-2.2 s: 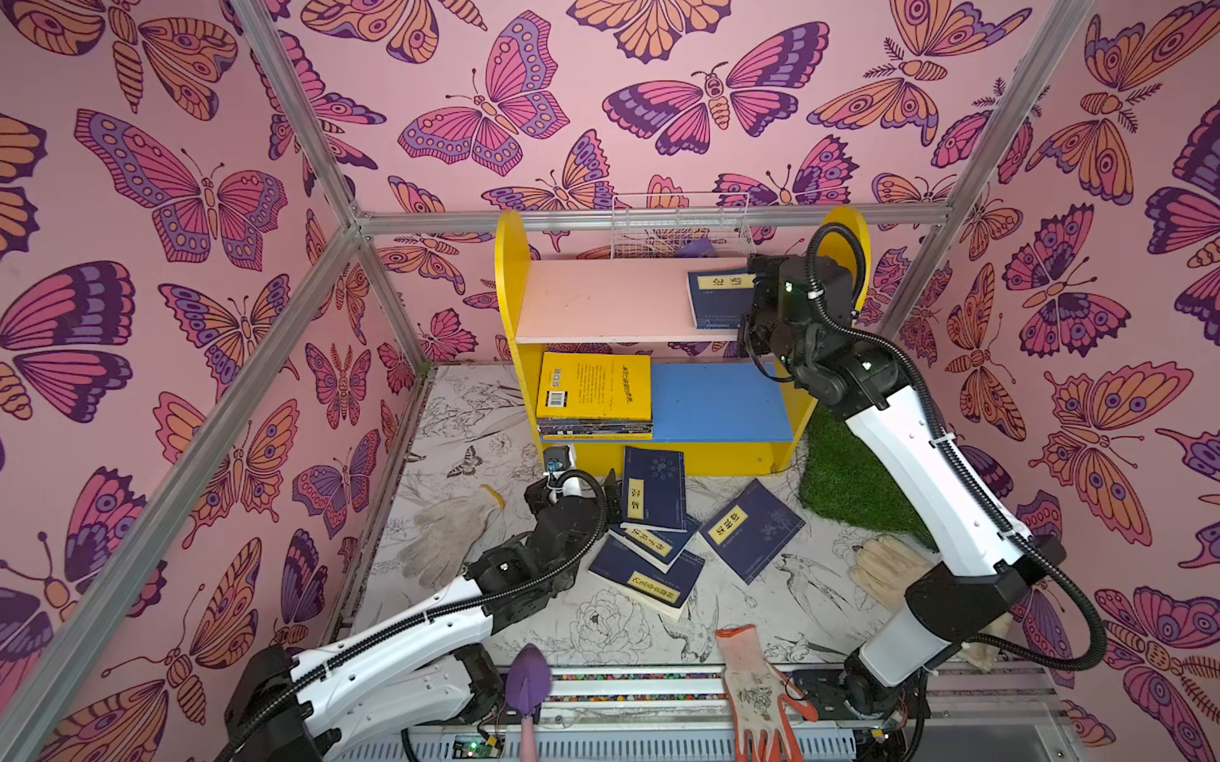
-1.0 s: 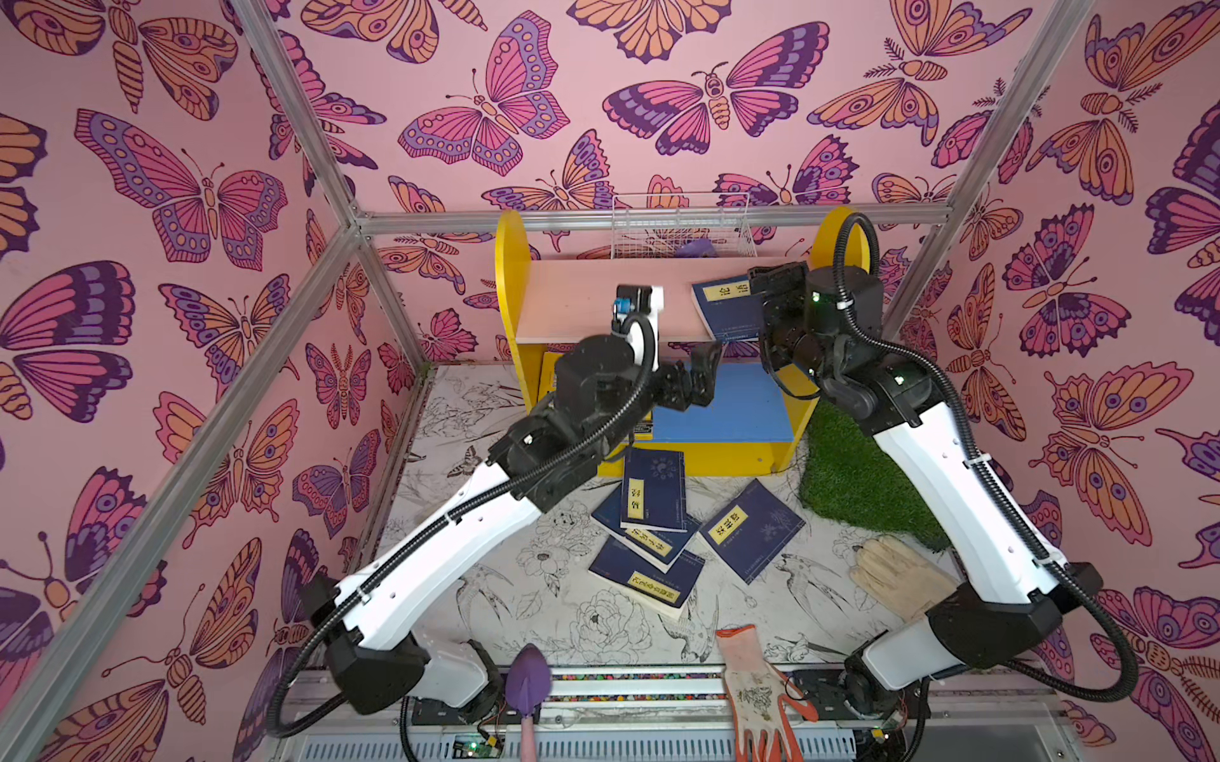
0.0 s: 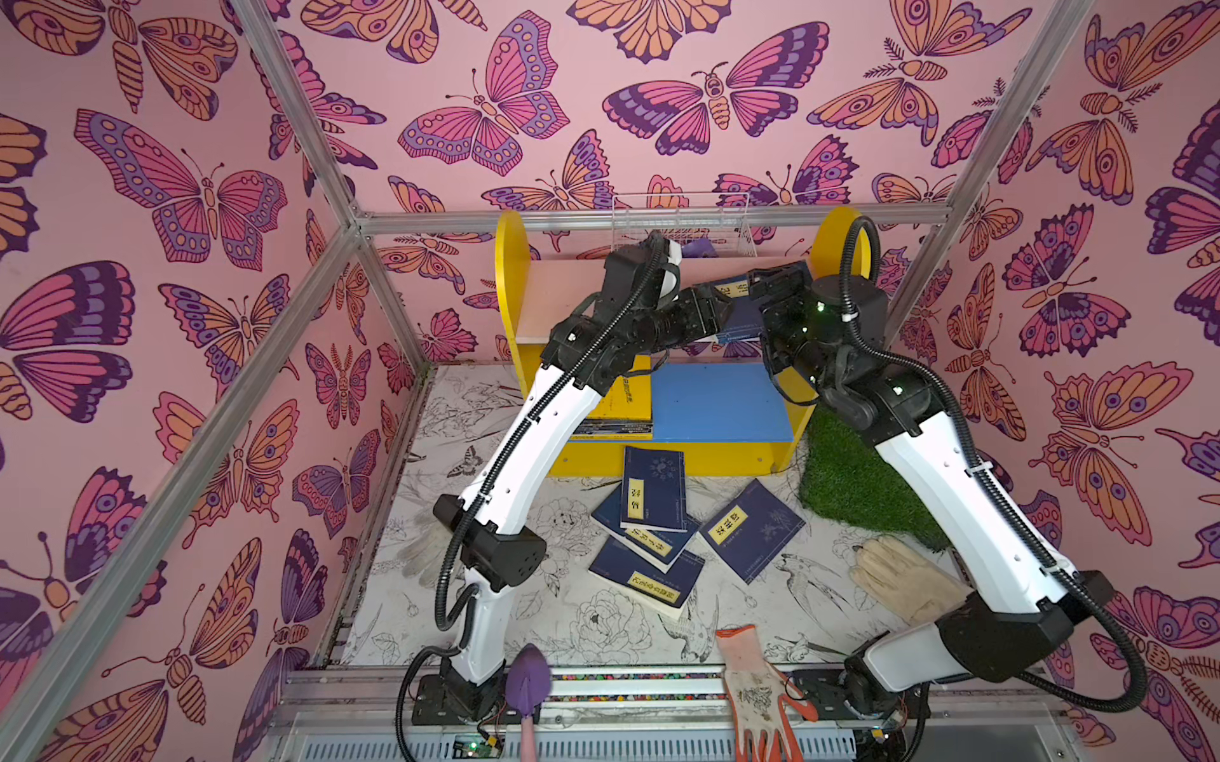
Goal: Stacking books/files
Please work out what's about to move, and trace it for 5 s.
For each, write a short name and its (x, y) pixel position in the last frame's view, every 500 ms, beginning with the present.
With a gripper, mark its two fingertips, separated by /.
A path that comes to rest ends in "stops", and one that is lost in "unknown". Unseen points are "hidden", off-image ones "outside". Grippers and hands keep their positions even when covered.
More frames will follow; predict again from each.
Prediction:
robot's left gripper: (702, 318)/(735, 305) (716, 310)/(718, 309) (719, 308)/(719, 308) (652, 335)/(684, 331) (596, 421)/(624, 415) (592, 416)/(619, 409) (593, 416)/(619, 408) (596, 473)/(637, 475) (590, 516)/(634, 520) (604, 509)/(638, 511) (618, 506)/(629, 506)
robot's right gripper: (752, 274)/(763, 326) (740, 276)/(755, 326) (766, 318)/(781, 367) (784, 310)/(798, 318) (761, 343)/(761, 344) (771, 333)/(771, 334) (784, 338)/(785, 338) (738, 506)/(748, 507) (690, 526)/(711, 521) (667, 514)/(694, 509) (660, 512)/(678, 508)

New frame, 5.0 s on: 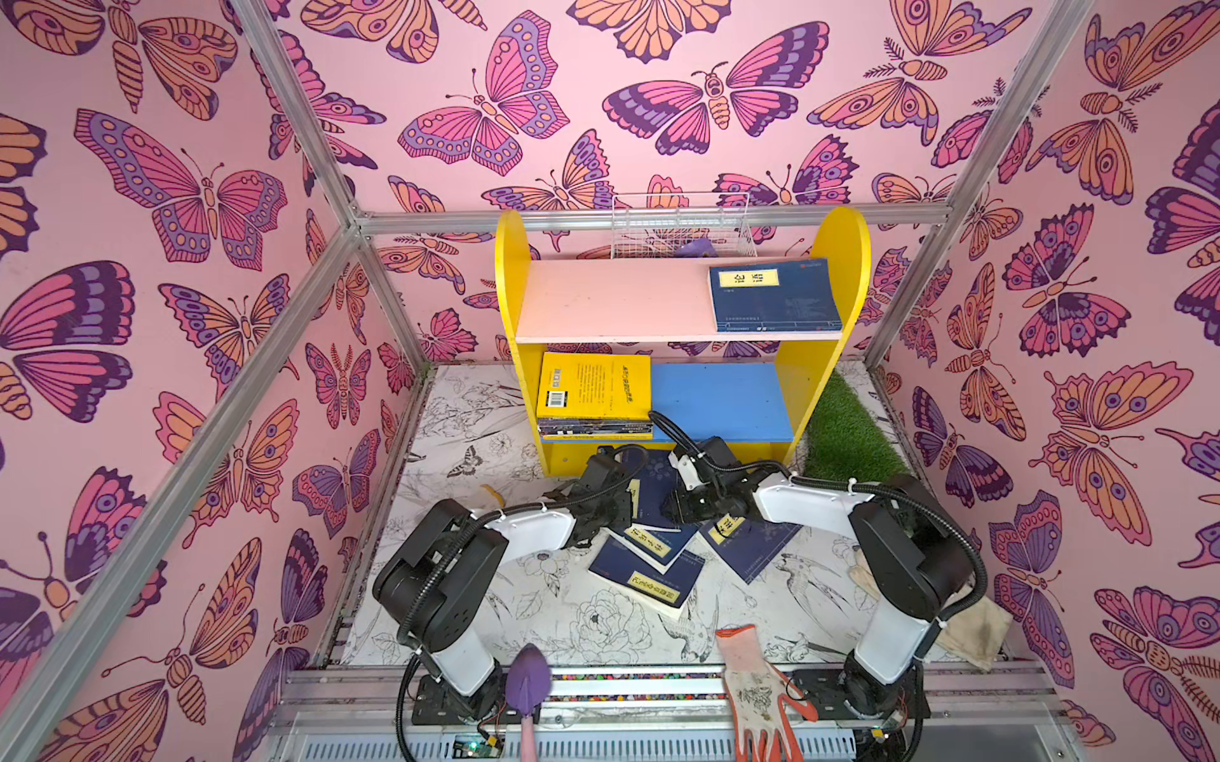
navy book with yellow label: (652, 486) (650, 484) (662, 503) (679, 454) (699, 303) (743, 263) (769, 278) (770, 291) stops
robot's left gripper: (618, 506)/(629, 506) (621, 503)/(622, 503) (619, 511)/(639, 514) (575, 481)/(609, 477) (572, 486)/(607, 481) (574, 484)/(609, 481) (581, 466)/(616, 463) (607, 434)/(642, 434) (656, 383)/(691, 388) (682, 368)/(718, 375) (678, 300)/(709, 298)
robot's right gripper: (660, 512)/(678, 508) (662, 508)/(672, 506) (672, 519)/(675, 518) (708, 528)/(711, 526) (703, 303)/(706, 304) (714, 291)/(715, 294) (753, 271)/(746, 309) (755, 264)/(741, 324) (779, 259)/(774, 321) (767, 292)/(771, 350) (804, 316)/(828, 362)

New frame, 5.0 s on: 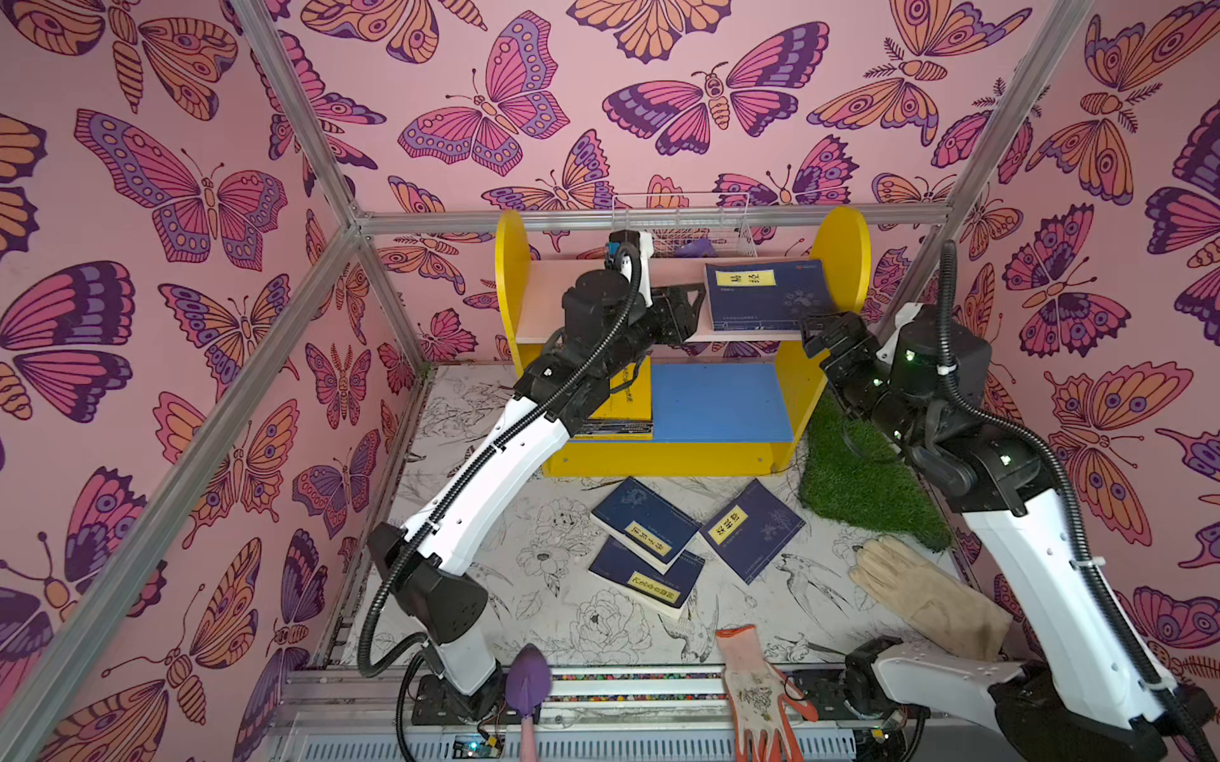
robot's left gripper: (678, 292)/(708, 290) (710, 291)/(728, 286) (719, 285)/(737, 279) (646, 338)/(686, 336) (575, 528)/(616, 536) (582, 535)/(619, 538) (583, 538)/(621, 540) (593, 527)/(628, 528) (609, 516)/(612, 516) stops
robot's right gripper: (804, 320)/(830, 365) (821, 353)/(857, 393) (821, 356)/(862, 392) (777, 396)/(829, 403) (668, 549)/(706, 522) (650, 524)/(685, 505) (644, 529)/(672, 512) (640, 554)/(662, 537) (645, 559)/(666, 543) (642, 535)/(665, 521) (634, 525)/(655, 512)

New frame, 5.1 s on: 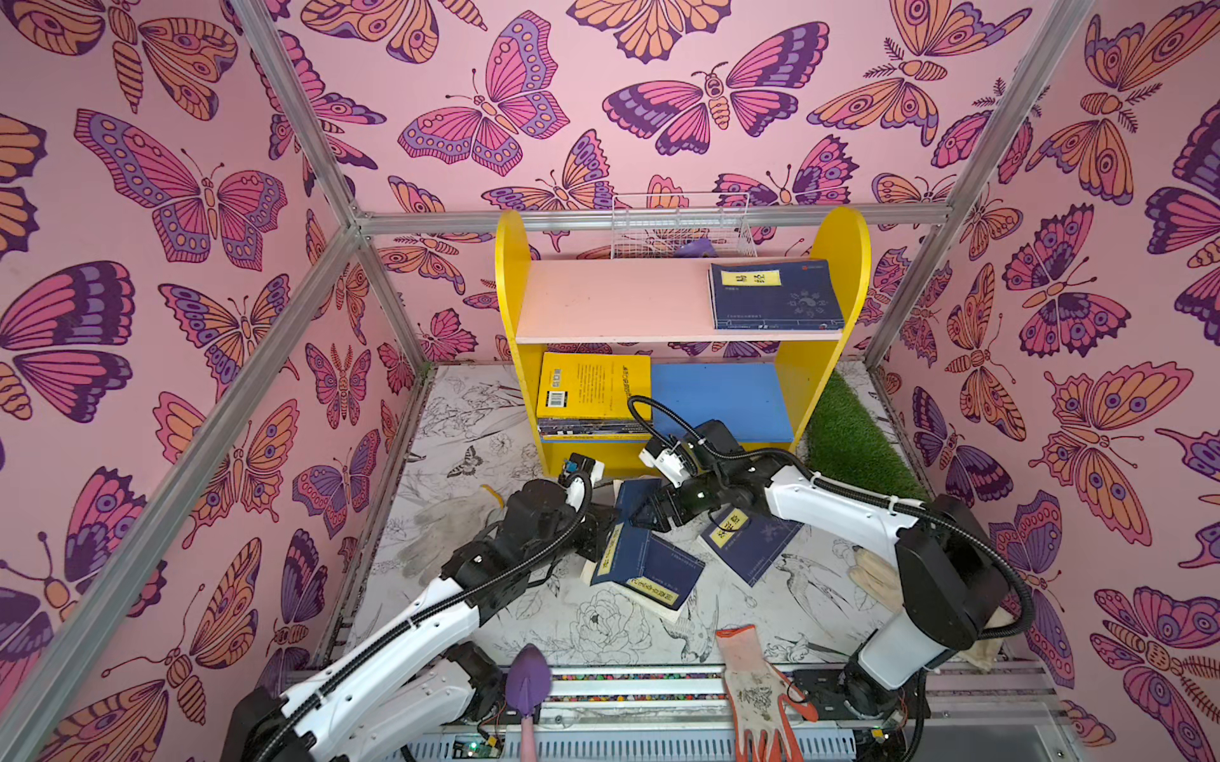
blue book with yellow label: (627, 531) (632, 504) (645, 496) (671, 516) (665, 505) (669, 493) (673, 481) (714, 385) (783, 242) (777, 268) (774, 282)
robot's left gripper: (617, 511)/(620, 512) (626, 492)/(628, 493) (635, 484)/(637, 486) (641, 491)/(642, 492) (635, 479)/(636, 481) (639, 474)/(640, 476) (635, 457)/(637, 458) (608, 441)/(632, 446) (587, 461)/(626, 451) (594, 461)/(634, 454) (619, 424)/(664, 427)
robot's right gripper: (631, 522)/(652, 510) (630, 489)/(645, 480) (639, 477)/(653, 465) (674, 449)/(682, 432) (709, 443)/(715, 433) (695, 460)/(695, 452) (698, 472)/(698, 471) (710, 420)/(710, 419) (801, 260)/(802, 262) (786, 278)/(785, 282) (787, 289)/(785, 303)

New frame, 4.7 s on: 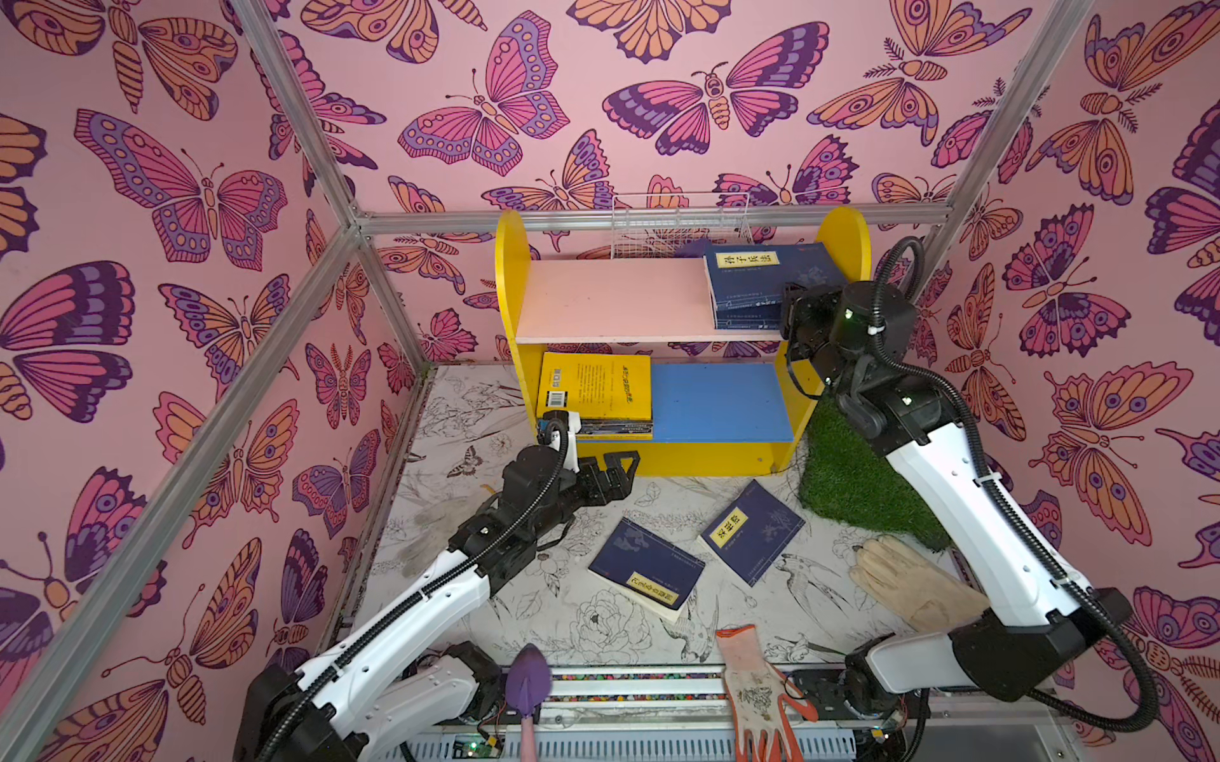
robot's left gripper: (597, 459)/(638, 455) (647, 380)/(696, 392) (704, 301)/(753, 306) (699, 314)/(741, 306) (714, 315)/(748, 303) (729, 303)/(731, 302) (726, 290)/(729, 289) (719, 288)/(722, 286) (718, 292)/(723, 289) (711, 292)/(735, 272) (711, 290)/(733, 272)
robot's right gripper: (788, 285)/(787, 289) (787, 291)/(786, 305) (794, 295)/(793, 306) (791, 291)/(791, 298) (787, 287)/(787, 292) (784, 295)/(784, 302) (814, 314)/(818, 331) (857, 342)/(867, 356) (851, 345)/(862, 359) (785, 333)/(795, 344) (768, 330)/(774, 338)

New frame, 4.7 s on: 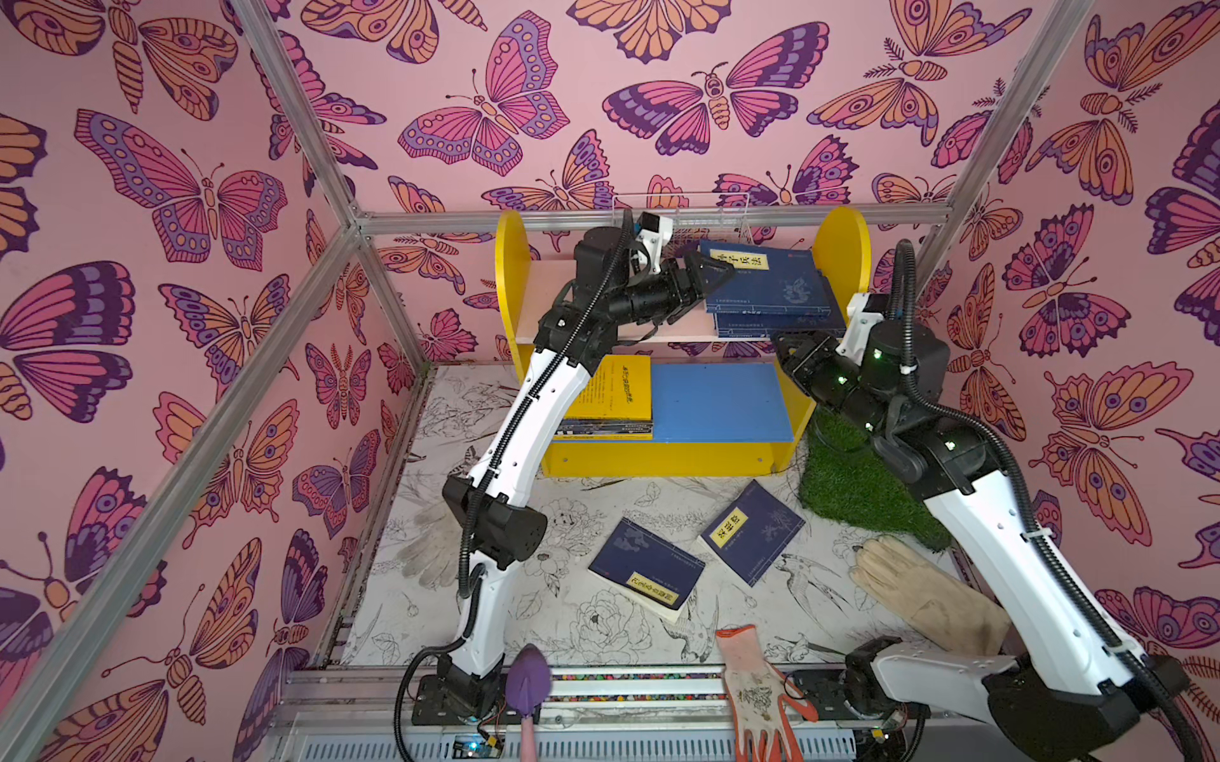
robot's right gripper: (774, 334)/(781, 342) (772, 326)/(777, 334) (766, 321)/(771, 330) (831, 303)/(839, 312) (835, 317)/(845, 326) (833, 321)/(843, 330) (829, 322)/(839, 330) (781, 283)/(791, 291) (744, 327)/(751, 333) (800, 319)/(806, 327) (813, 318)/(818, 326)

